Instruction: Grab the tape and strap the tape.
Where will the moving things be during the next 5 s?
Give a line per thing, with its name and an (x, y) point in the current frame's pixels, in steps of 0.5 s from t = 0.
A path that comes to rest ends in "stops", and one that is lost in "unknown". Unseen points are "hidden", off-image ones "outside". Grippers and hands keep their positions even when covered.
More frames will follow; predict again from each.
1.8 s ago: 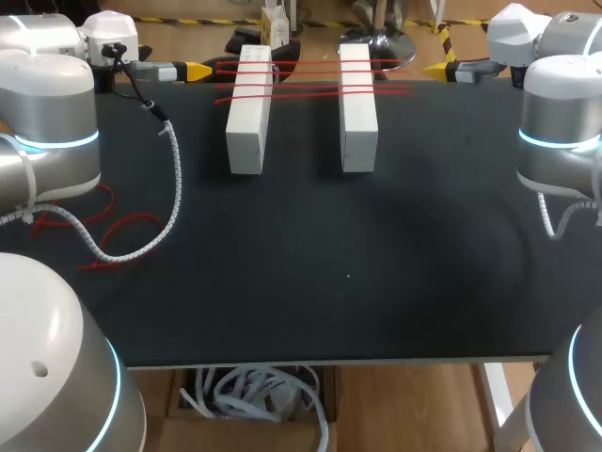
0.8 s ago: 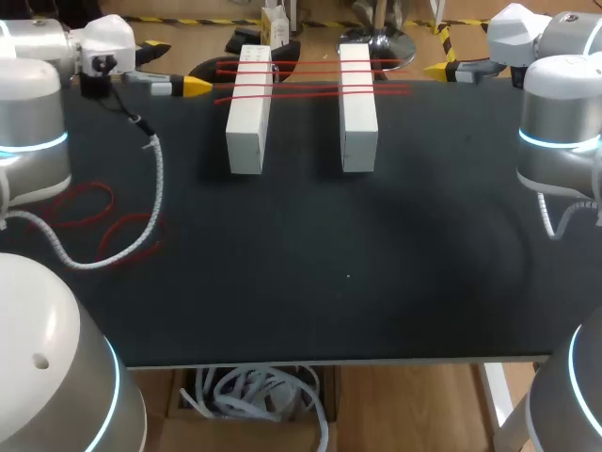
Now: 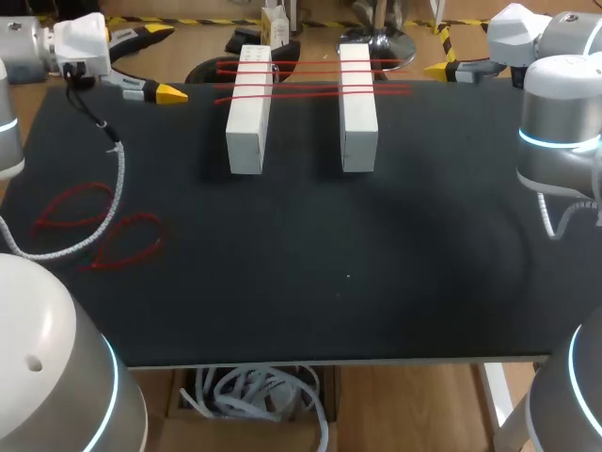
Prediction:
robot's left gripper: (180, 60) (192, 63) (197, 73) (205, 87) (210, 94) (213, 95) (211, 101) (215, 101) (217, 103) (215, 102) (216, 93)

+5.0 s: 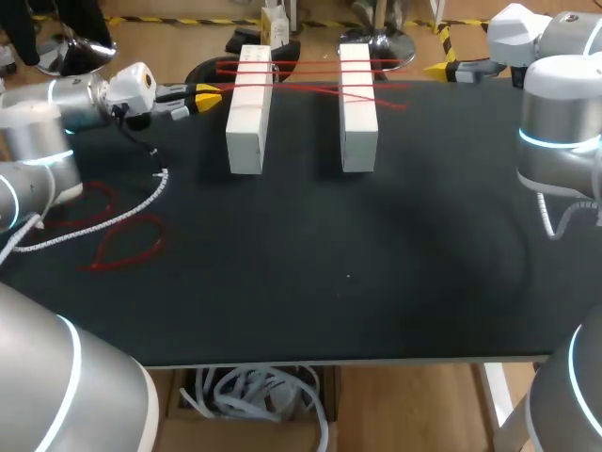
red zip tie: (309, 89) (310, 74) (312, 66) (314, 58) (324, 44) (333, 29) (335, 19) (334, 13) stops
robot's left gripper: (216, 93) (222, 70) (220, 51) (221, 48) (223, 40) (231, 21) (231, 7) stops
robot's right gripper: (458, 48) (458, 48) (458, 48) (458, 48) (458, 48) (458, 48) (458, 48) (458, 48) (460, 43) (463, 40) (444, 47)

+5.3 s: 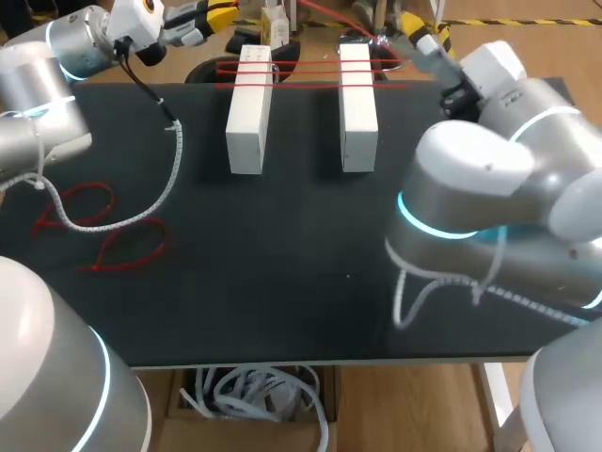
robot's right gripper: (428, 55) (427, 60) (422, 63) (420, 69) (418, 60) (415, 53) (416, 44) (408, 37) (406, 41) stops

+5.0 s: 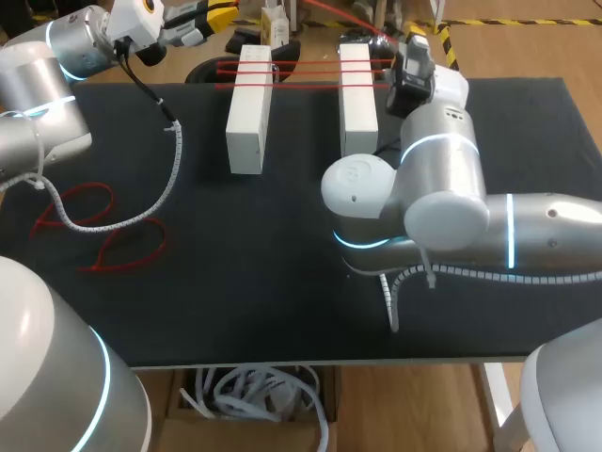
red zip tie: (334, 10) (334, 10) (335, 10) (336, 9) (341, 6) (350, 4) (359, 4) (363, 5) (363, 5) (354, 5) (344, 12)
robot's left gripper: (231, 6) (231, 6) (231, 6) (231, 6) (229, 10) outside outside outside outside outside outside

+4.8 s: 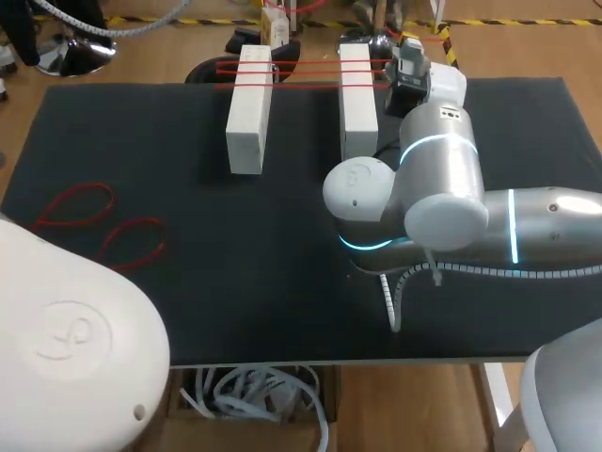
red zip tie: (346, 5) (340, 23) (334, 42) (327, 60) (322, 70) (322, 70) (323, 70) (323, 70) (321, 70) (322, 65) (327, 53)
robot's right gripper: (406, 40) (407, 43) (434, 41) (423, 34) (391, 29) (387, 30) (388, 29) (389, 29) (383, 29) (381, 13) outside

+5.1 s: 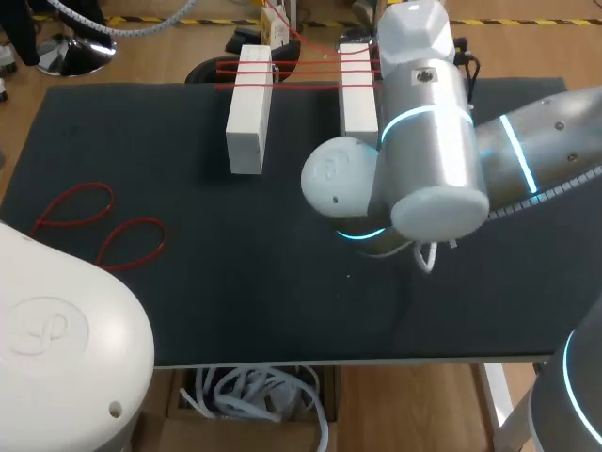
red zip tie: (328, 51) (329, 51) (326, 50) (327, 46) (327, 42) (323, 34) (318, 25) (309, 26) (304, 27) (306, 28) (309, 30)

